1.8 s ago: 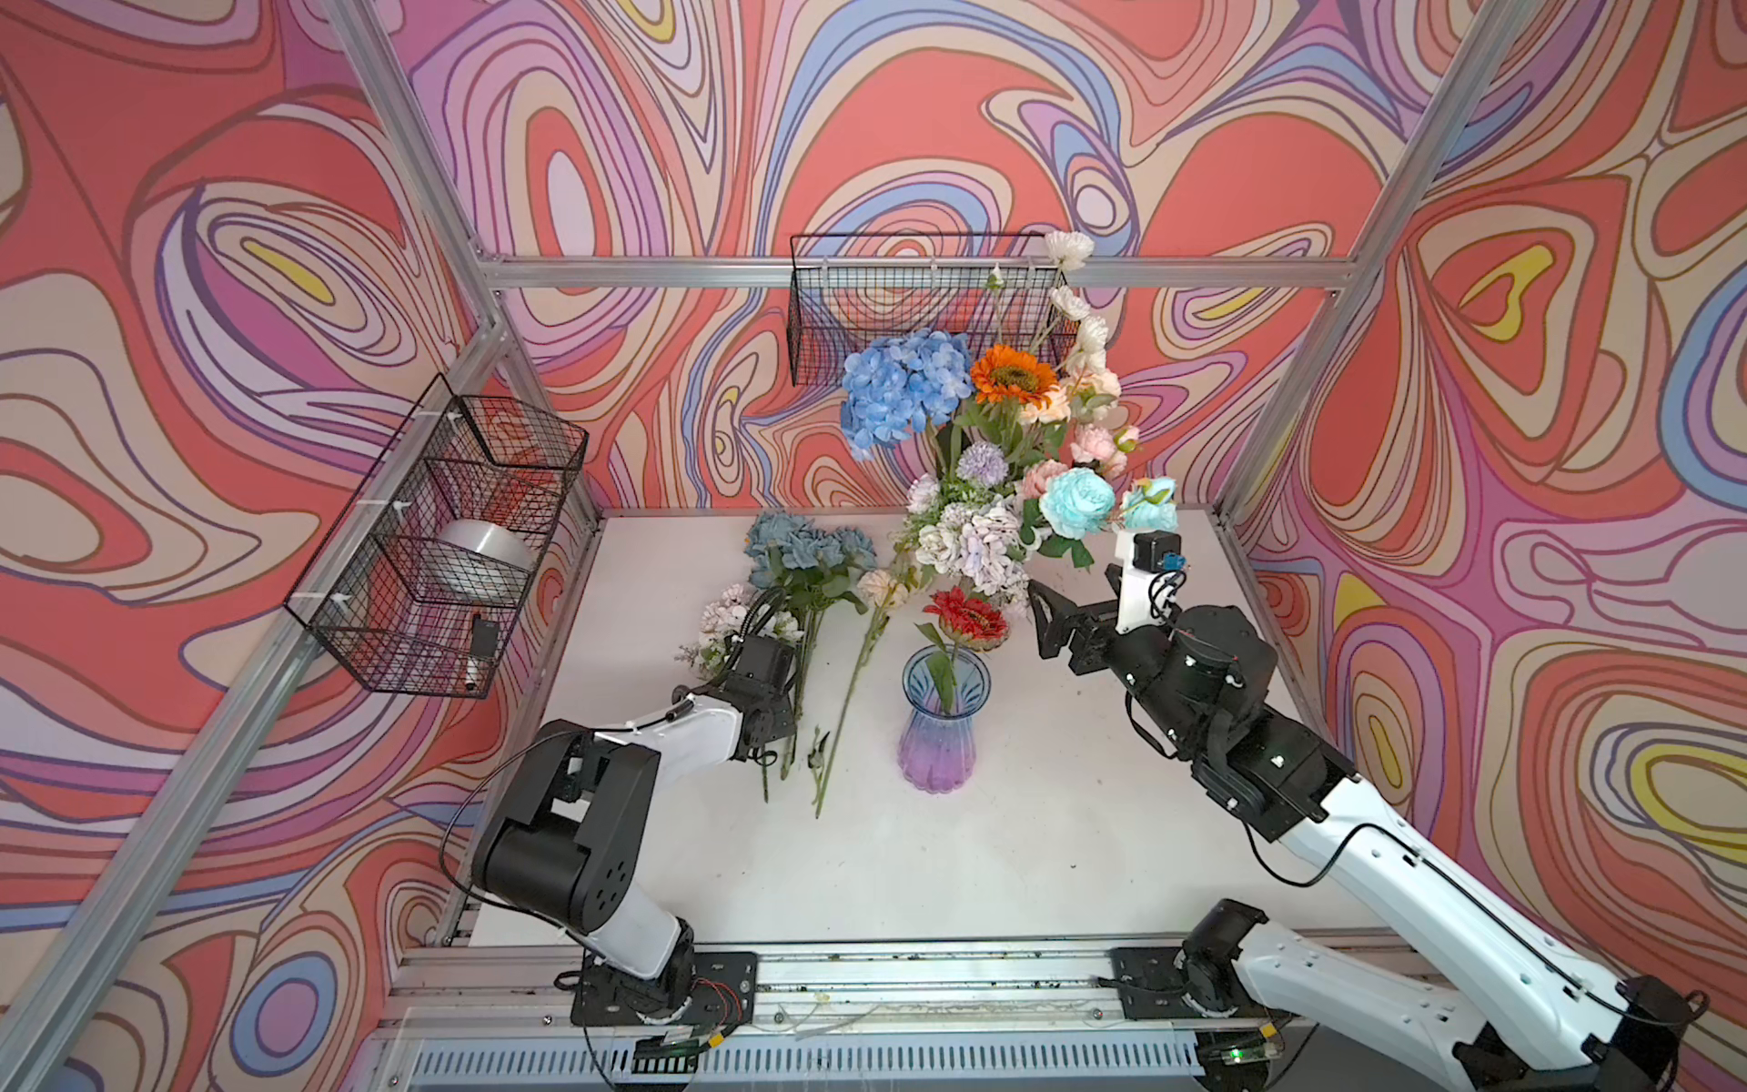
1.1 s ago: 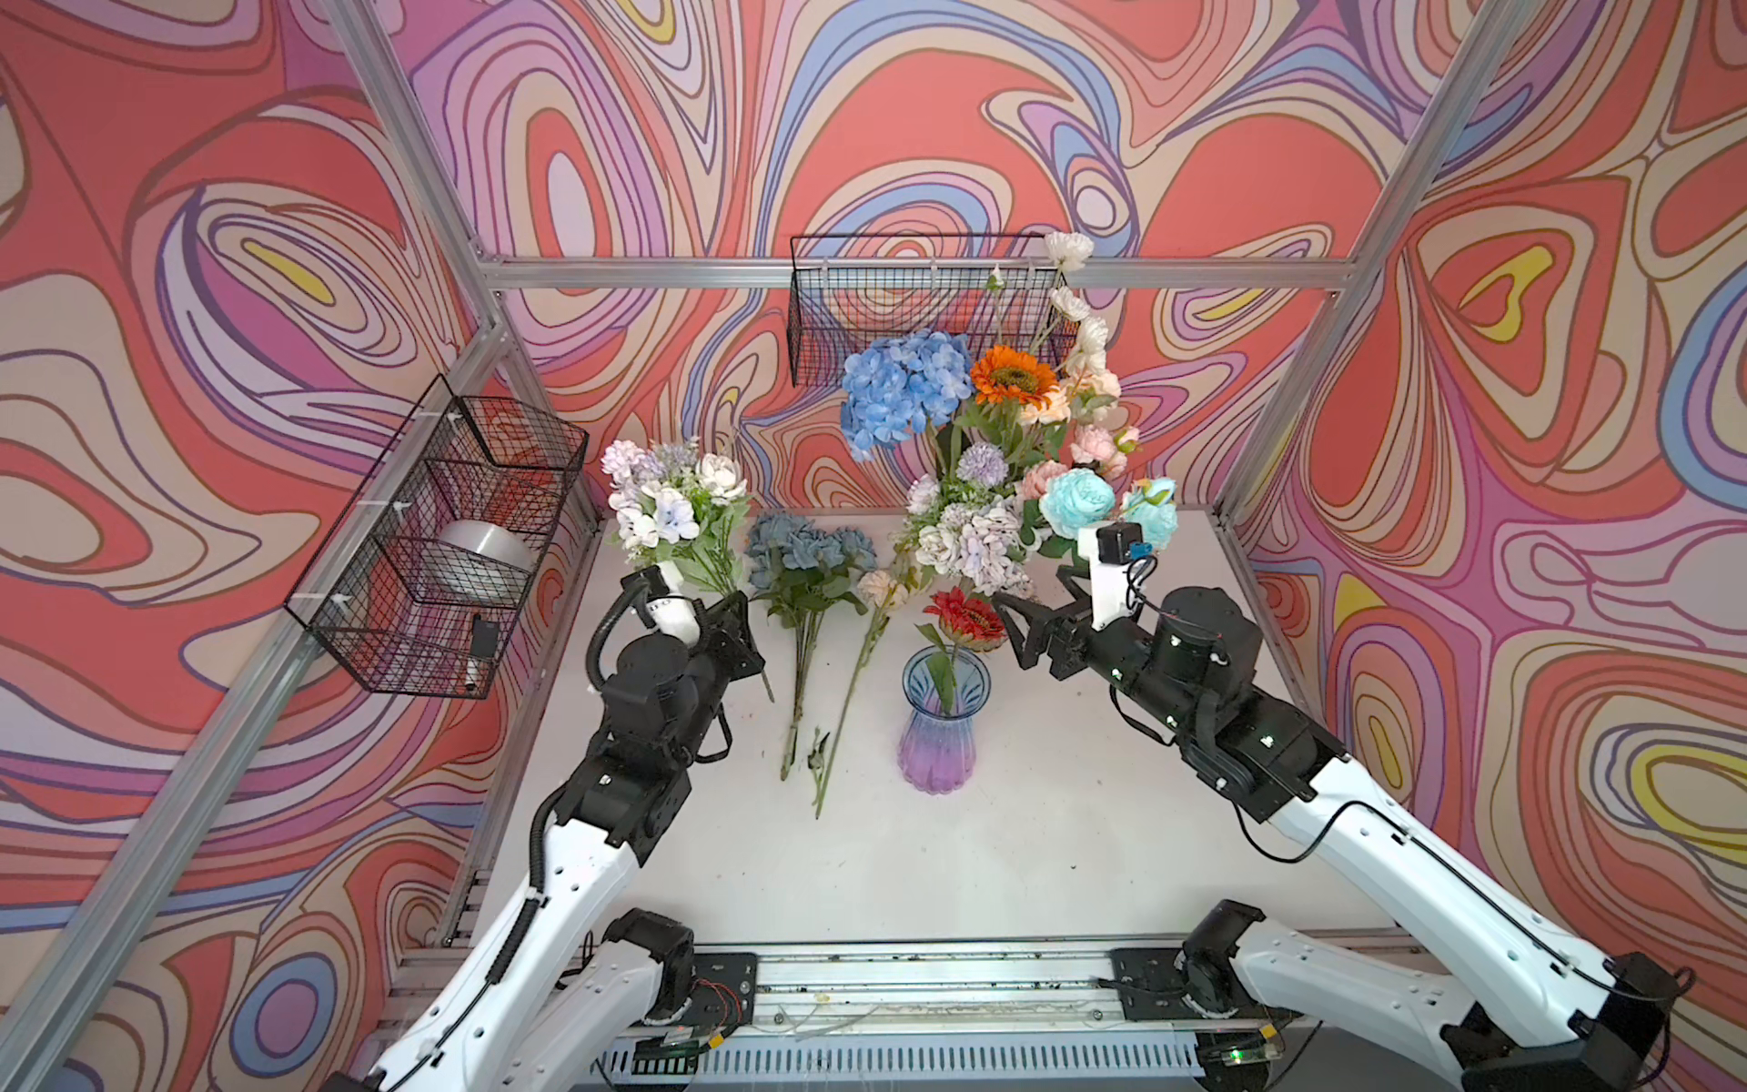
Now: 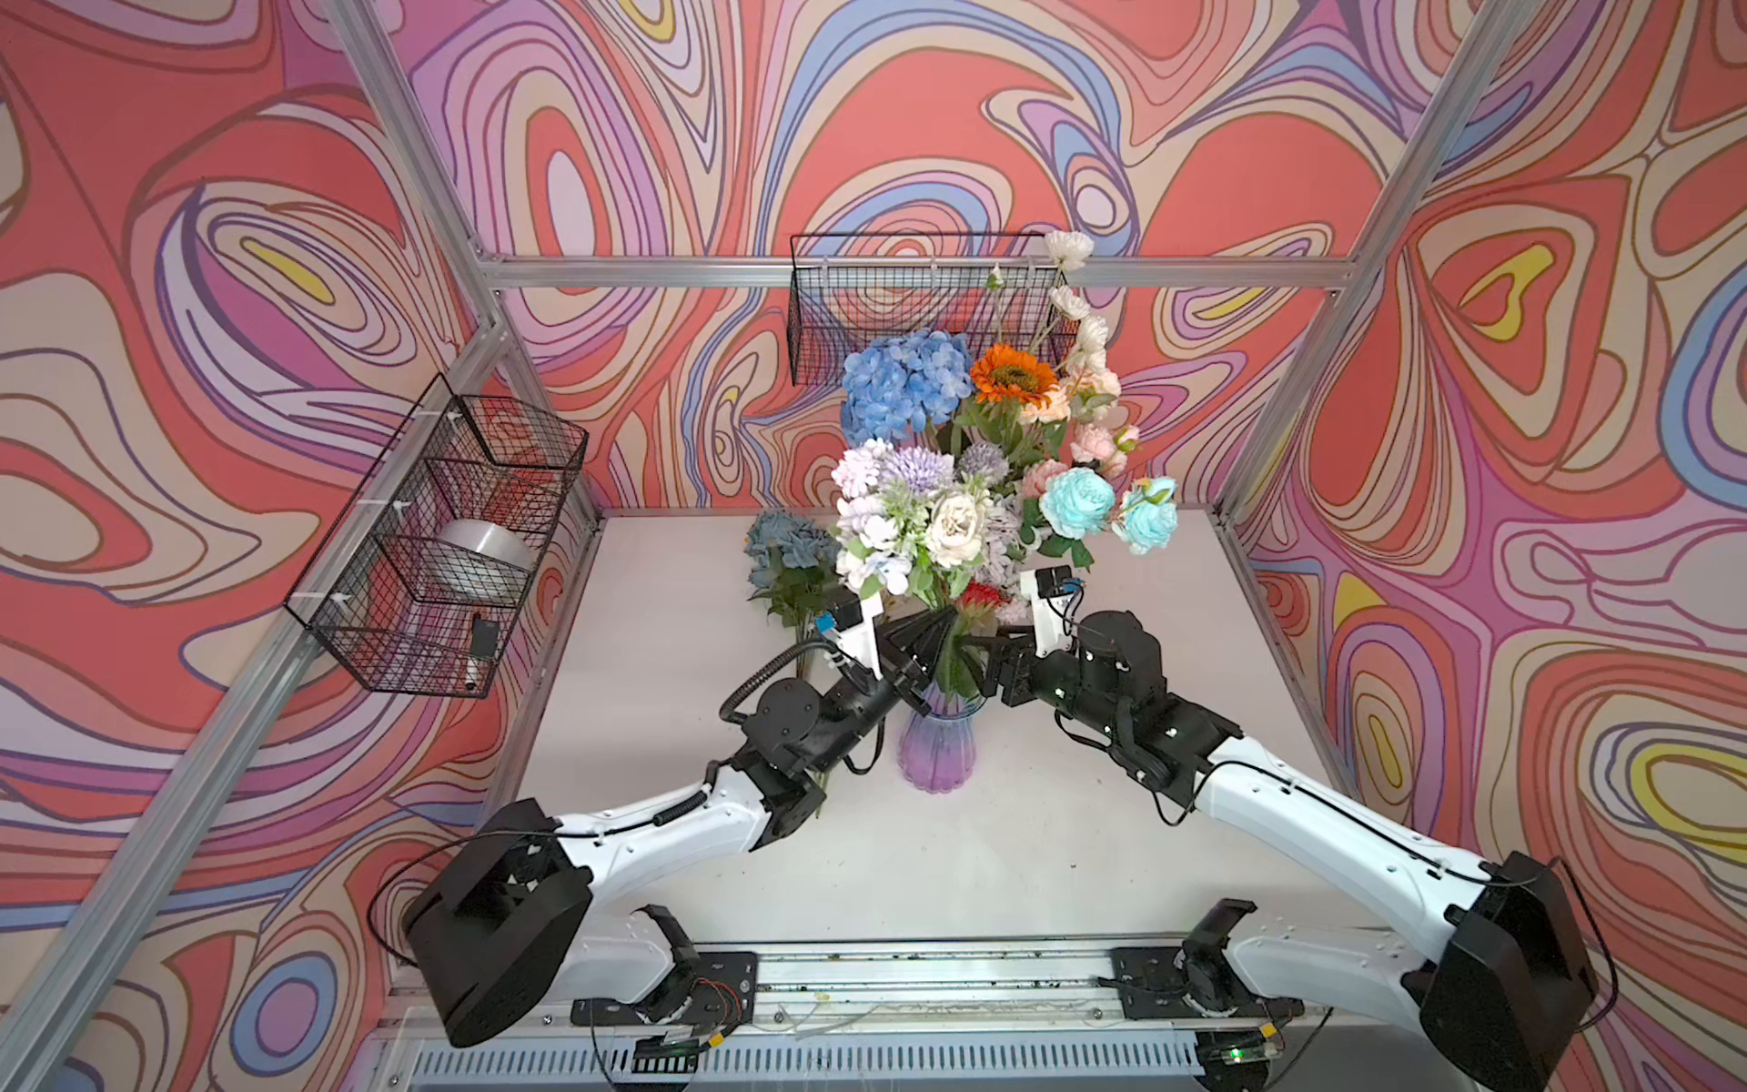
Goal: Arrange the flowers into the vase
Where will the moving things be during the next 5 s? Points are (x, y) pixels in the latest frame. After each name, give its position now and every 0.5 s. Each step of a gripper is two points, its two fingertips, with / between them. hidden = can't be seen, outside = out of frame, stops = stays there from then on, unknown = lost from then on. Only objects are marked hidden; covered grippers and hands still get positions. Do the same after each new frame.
white and lilac flower bunch: (925, 535) (947, 576) (949, 633) (943, 673) (922, 669) stops
robot's left gripper: (951, 608)/(954, 610) (958, 642)/(966, 647) (927, 650)/(972, 678) (887, 678)/(952, 716) (820, 657)/(878, 680) (763, 611)/(808, 603) (764, 647)/(798, 635) (787, 638)/(817, 630) (781, 664)/(805, 659) (789, 662)/(795, 661) (800, 648)/(806, 648)
robot's right gripper: (957, 641)/(997, 632) (965, 642)/(1006, 635) (970, 644)/(1011, 637) (983, 644)/(1029, 636) (988, 640)/(1038, 631) (990, 631)/(1042, 620) (1014, 631)/(1082, 621) stops

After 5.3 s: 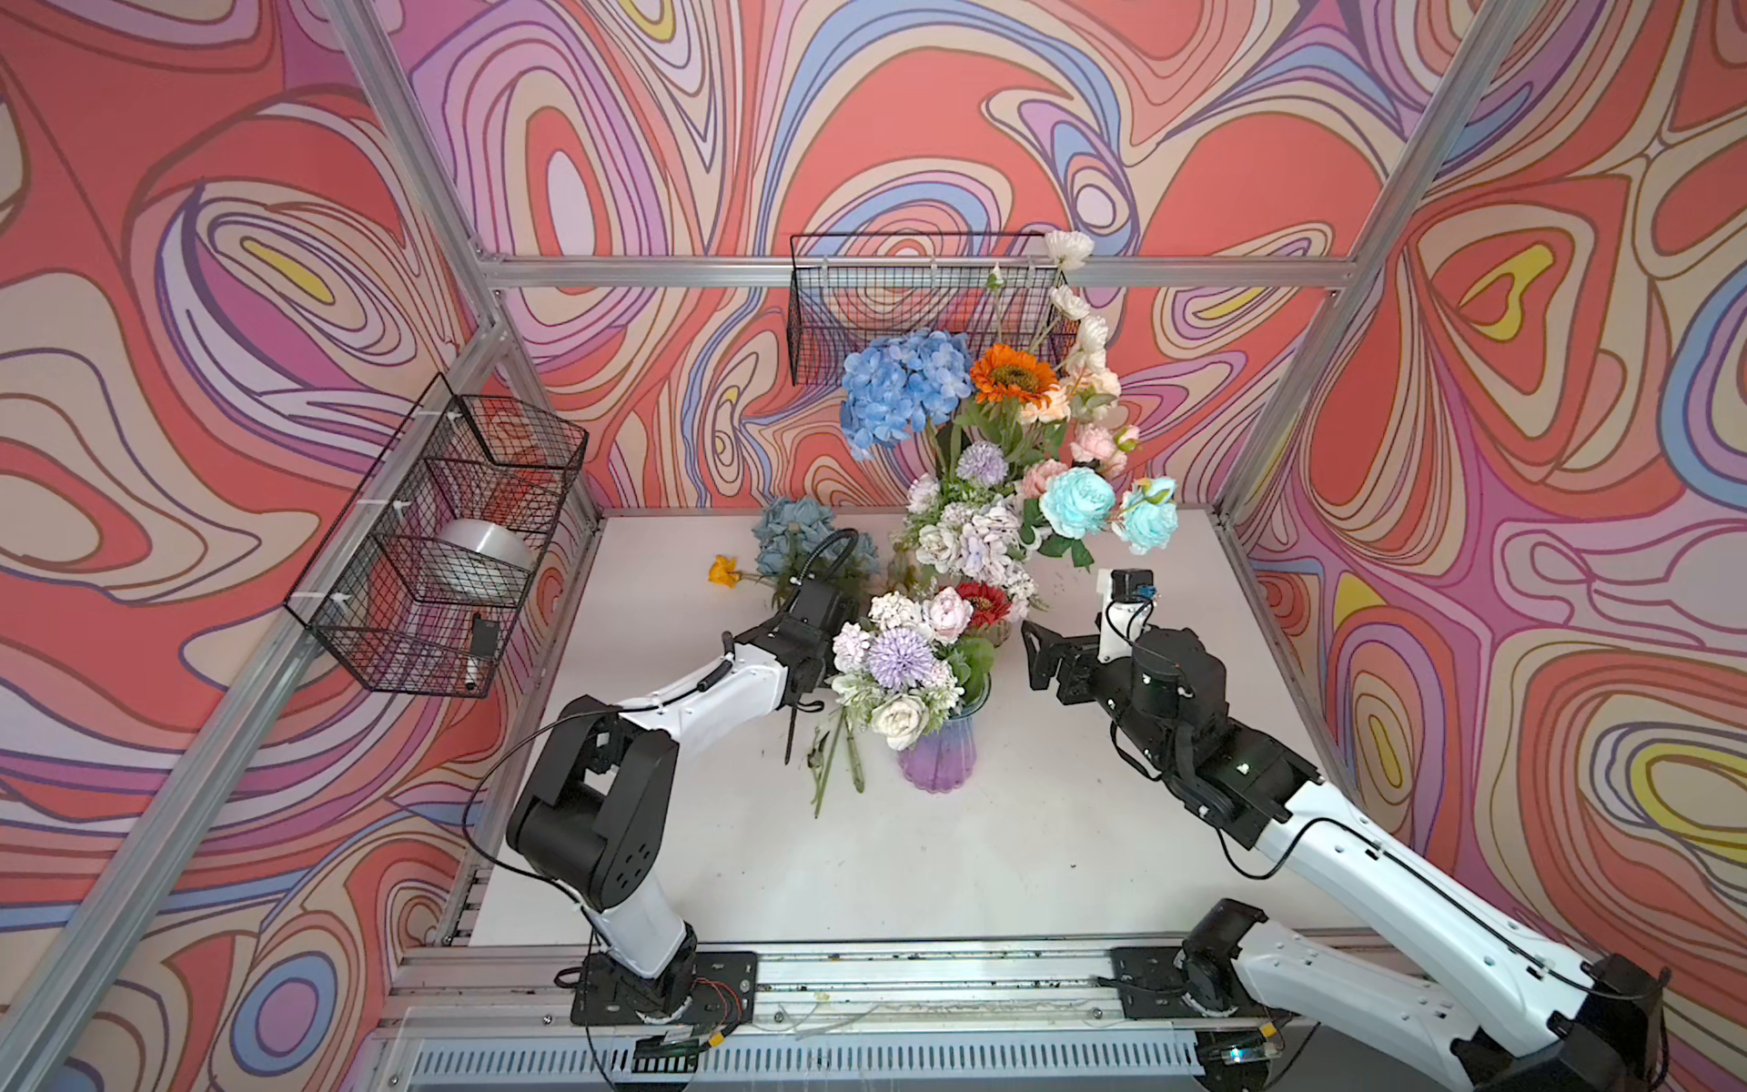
dusty blue rose bunch: (811, 573) (786, 541) (762, 508) (771, 418) (873, 392) (929, 392) (919, 384) (913, 379) (917, 377) (970, 378) (1022, 379)
yellow poppy stem: (789, 614) (766, 624) (742, 633) stops
robot's left gripper: (800, 653)/(806, 654) (778, 665)/(784, 663) (781, 607)/(786, 605) (776, 568)/(780, 568) (866, 570)/(869, 574) (905, 587)/(907, 592) (905, 562)/(908, 565) (916, 567)/(919, 570) (868, 556)/(907, 594) (761, 688)/(826, 686) (847, 724)/(905, 742)
robot's right gripper: (1025, 625)/(1096, 619) (1034, 621)/(1106, 615) (1036, 618)/(1108, 612) (1034, 561)/(1090, 547) (892, 564)/(925, 537) (905, 571)/(932, 546) (915, 609)/(935, 584) (896, 614)/(900, 608) (923, 609)/(926, 605) (1025, 596)/(1030, 593) (1011, 596)/(1017, 593)

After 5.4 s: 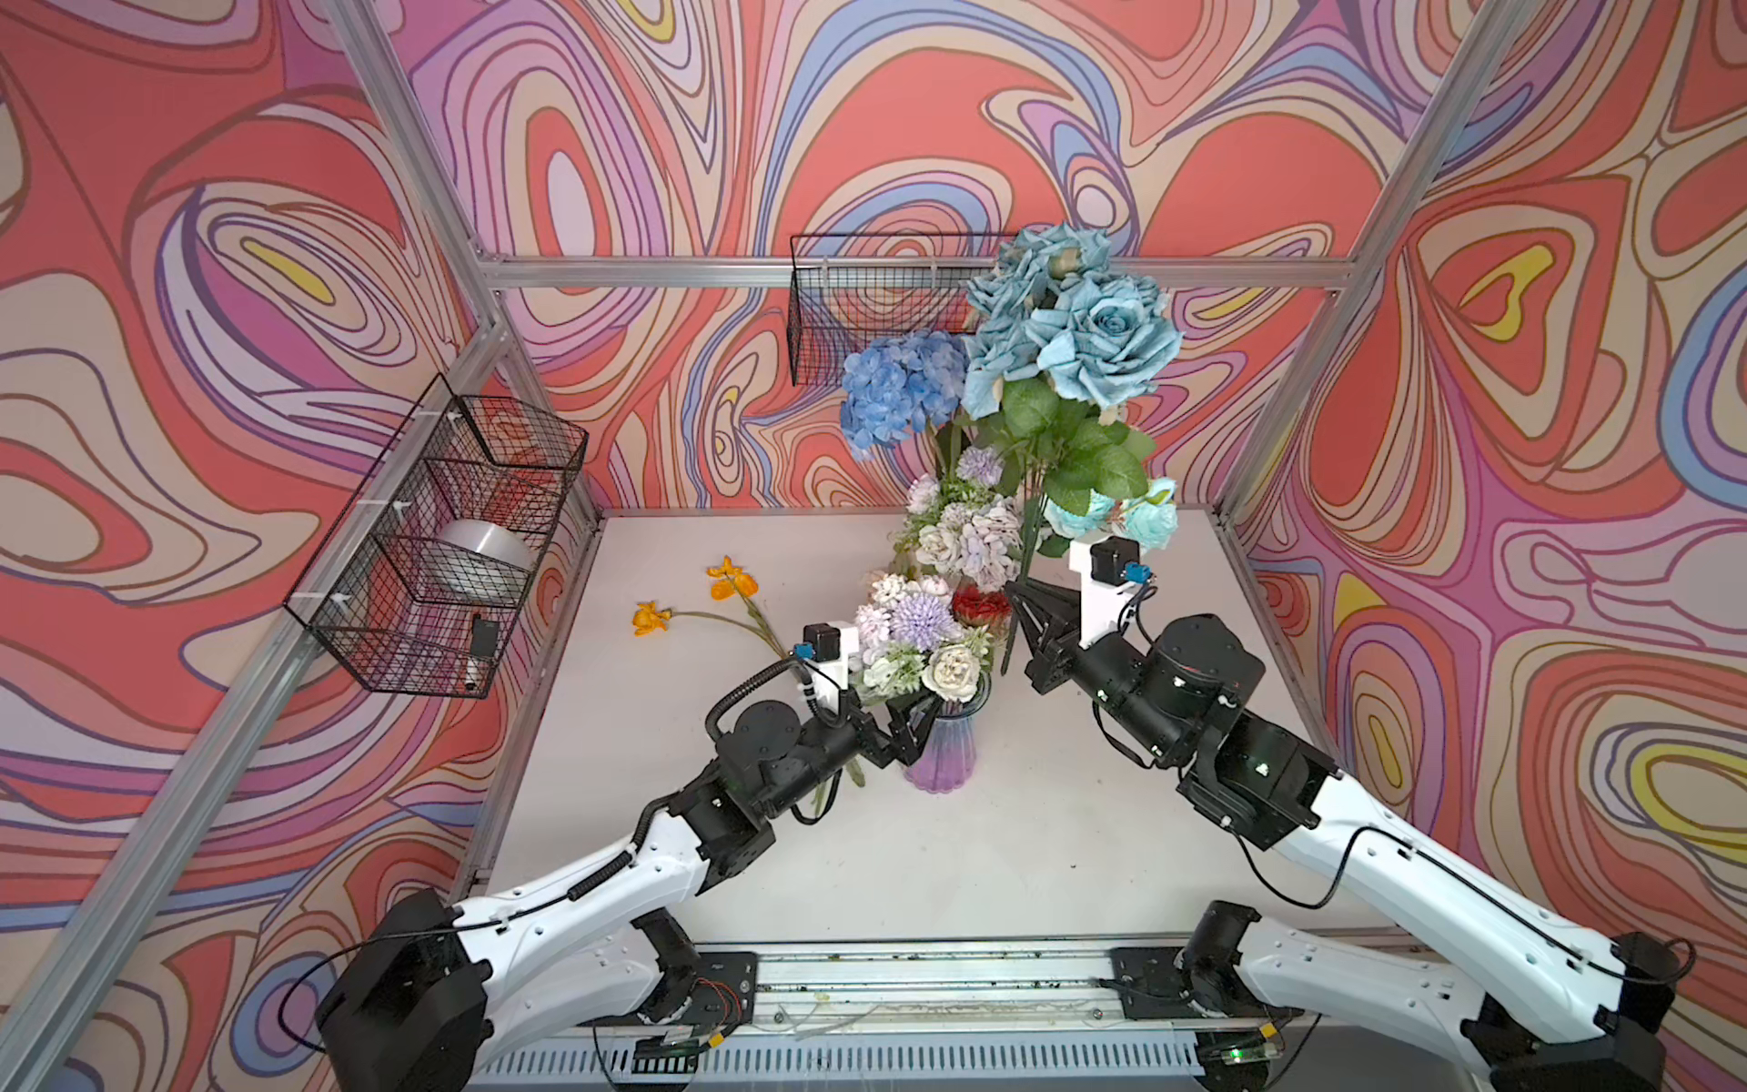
dusty blue rose bunch: (1065, 379) (1057, 438) (1086, 505) (1056, 551) (1031, 589) (1026, 598) (1045, 625) (1041, 639) stops
robot's left gripper: (893, 661)/(945, 688) (885, 633)/(943, 655) (868, 627)/(929, 642) (861, 626)/(923, 639) (861, 627)/(923, 640) (827, 623)/(888, 628) (805, 646)/(867, 649) (723, 673)/(780, 642) (770, 704)/(811, 678) (793, 690)/(820, 672) (809, 683)/(811, 682)
robot's right gripper: (1008, 585)/(1014, 582) (991, 614)/(996, 610) (981, 649)/(985, 644) (974, 667)/(979, 664) (976, 667)/(998, 650) (988, 674)/(1026, 651) (1021, 702)/(1090, 670) (1028, 698)/(1100, 669) (1031, 691)/(1106, 666) (1064, 667)/(1146, 650) (1041, 668)/(1118, 633)

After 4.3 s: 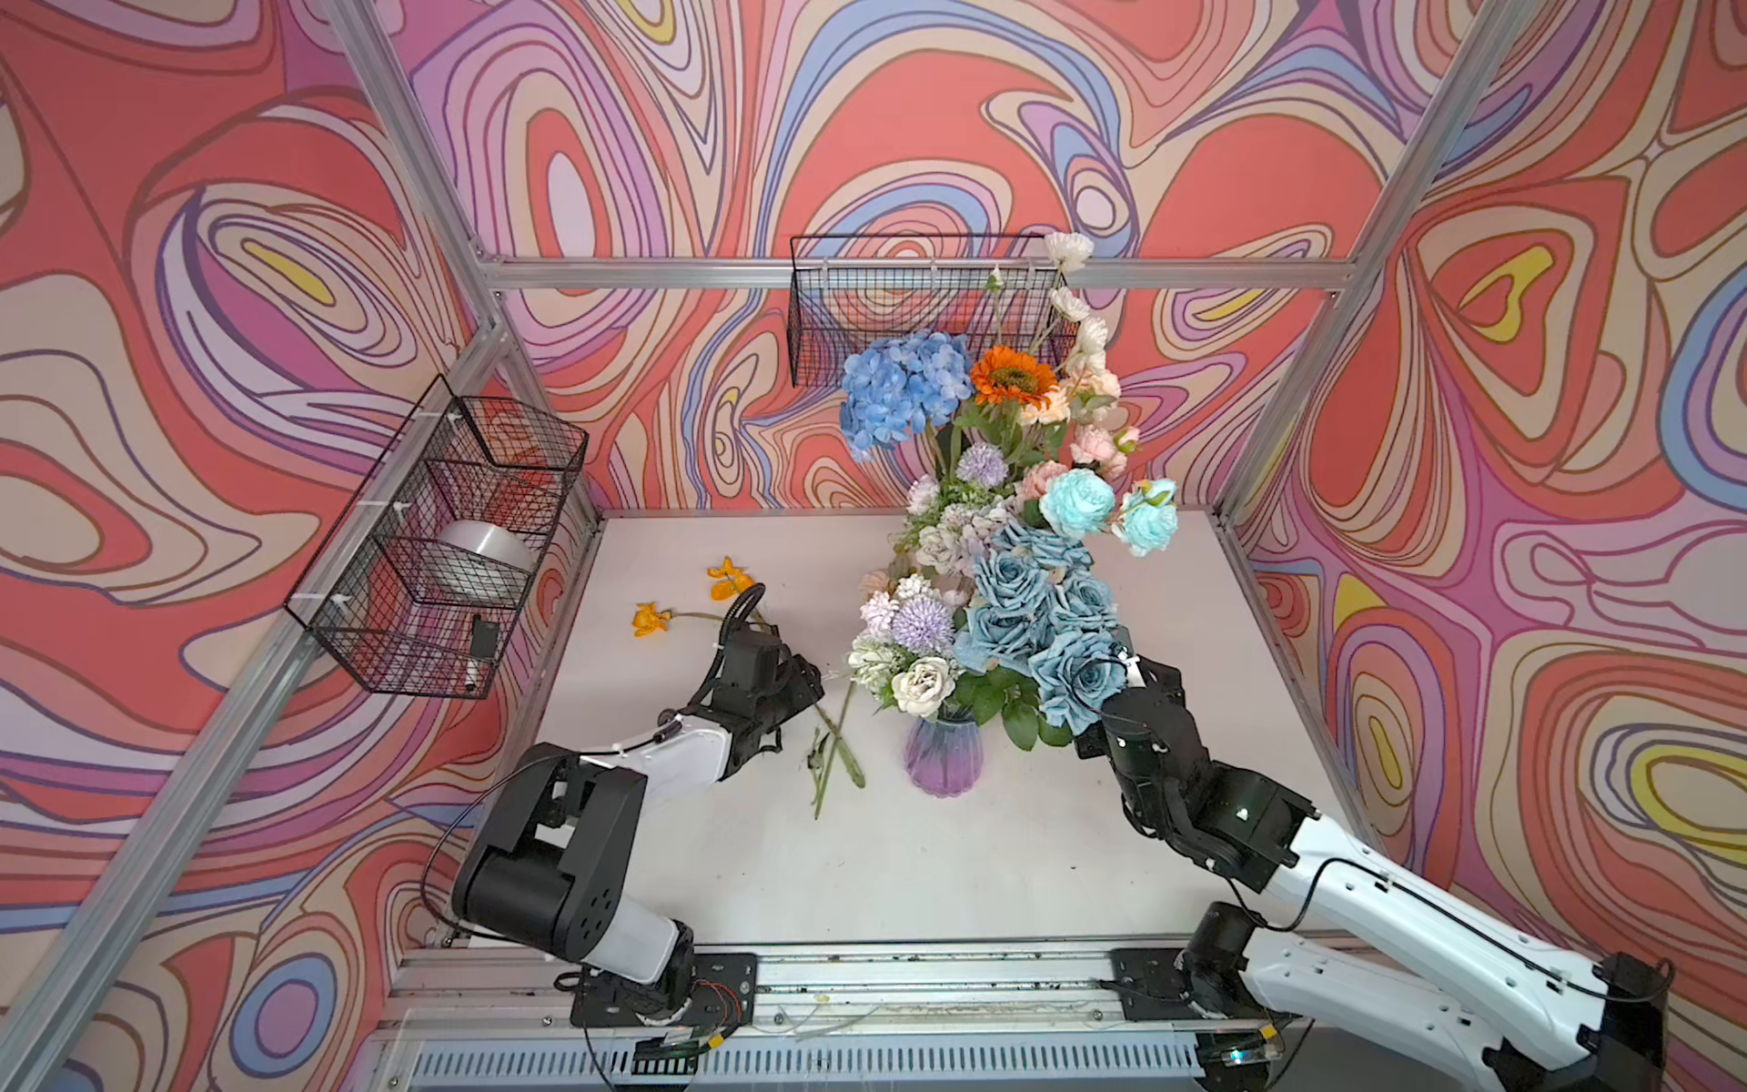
white and lilac flower bunch: (912, 650) (912, 650) (914, 655) (914, 658) (914, 658) (883, 649) (879, 644) (876, 644) (873, 642) (872, 632) (879, 619)
dusty blue rose bunch: (1037, 639) (1032, 639) (1032, 650) (1029, 658) (1029, 658) (991, 650) (991, 652) (983, 644) (974, 631) (965, 598) (978, 583)
yellow poppy stem: (742, 633) (742, 633) (764, 612) (747, 535) (742, 486) (756, 458) (740, 456) (729, 461) (740, 459) (703, 428) (743, 401)
purple and blue glass vase: (947, 726) (947, 726) (947, 726) (944, 723) (944, 723) (916, 714) stops
red flower: hidden hidden hidden (974, 617) (974, 617) (941, 611) (936, 609) hidden hidden hidden hidden
robot's left gripper: (786, 690)/(817, 670) (802, 691)/(816, 682) (808, 675)/(810, 674) (792, 611)/(794, 610) (803, 594)/(805, 593) (821, 595)/(824, 595) (812, 591)/(815, 591) (803, 594)/(805, 594) (805, 596)/(808, 596) (784, 587)/(786, 587) (832, 593)/(834, 594)
robot's right gripper: (1054, 678)/(1134, 660) (1048, 669)/(1127, 643) (1029, 682)/(1100, 642) (1016, 709)/(1083, 669) (1020, 740)/(1077, 701) (959, 723)/(1010, 675) (971, 756)/(1015, 702) (961, 763)/(1006, 712) (905, 710)/(954, 653) (894, 651)/(950, 608) (909, 621)/(955, 595)

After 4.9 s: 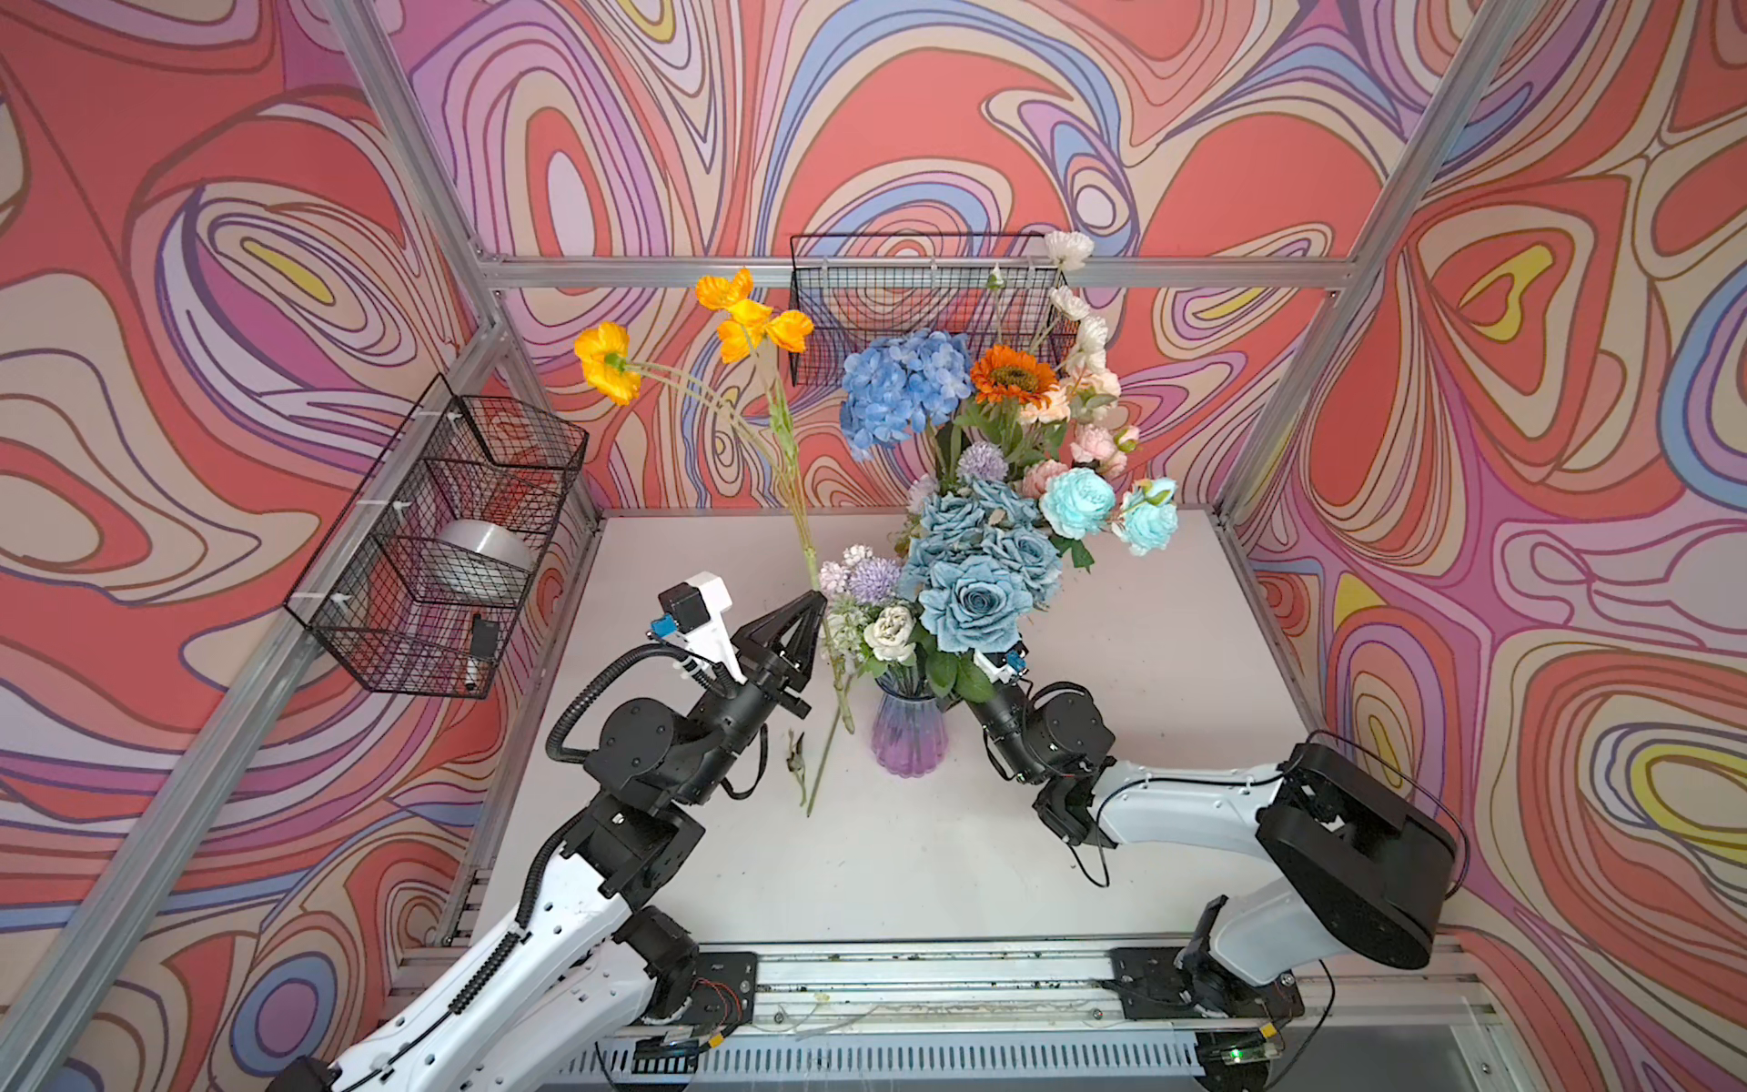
yellow poppy stem: (732, 404) (818, 380) (870, 427) (838, 512) (899, 560) (888, 549) (873, 527) (880, 521) (892, 517) (901, 514) (857, 527)
robot's left gripper: (819, 595)/(821, 596) (901, 578)/(903, 580) (926, 603)/(929, 605) (915, 653)/(917, 654) (895, 661)/(936, 687) (895, 610)/(946, 638) (891, 551)/(927, 568) (929, 558)/(932, 559) (916, 545)/(920, 546) (929, 589)/(932, 590) (853, 572)/(917, 595)

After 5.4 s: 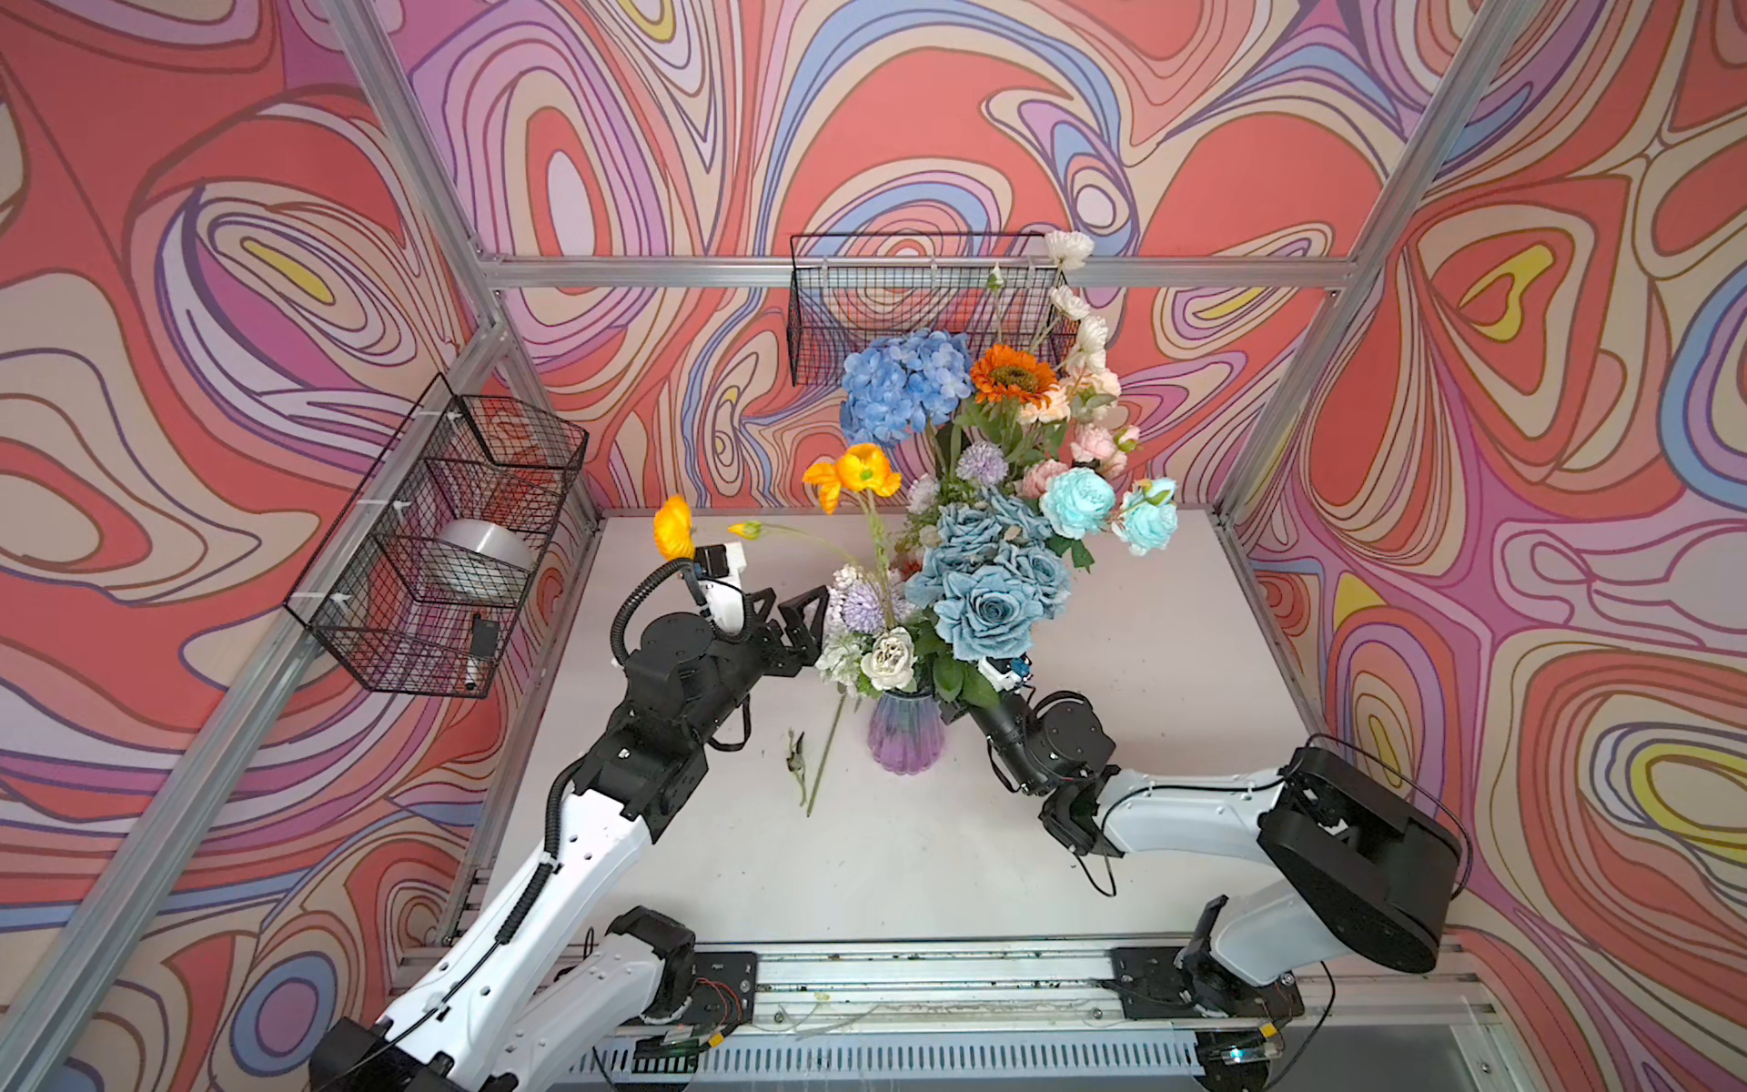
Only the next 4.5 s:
yellow poppy stem: (813, 530) (841, 564) stops
peach flower stem: (860, 650) (860, 650) (860, 650) (860, 650) (860, 650) (851, 661) (784, 595) (708, 523) (633, 462) (697, 425)
robot's left gripper: (776, 591)/(826, 591) (781, 592)/(828, 592) (745, 621)/(791, 608) (825, 619)/(854, 614) (849, 645)/(872, 647) (859, 652)/(862, 652) (794, 620)/(797, 619) (715, 591)/(718, 590) (695, 559)/(698, 559) (770, 512)/(772, 513)

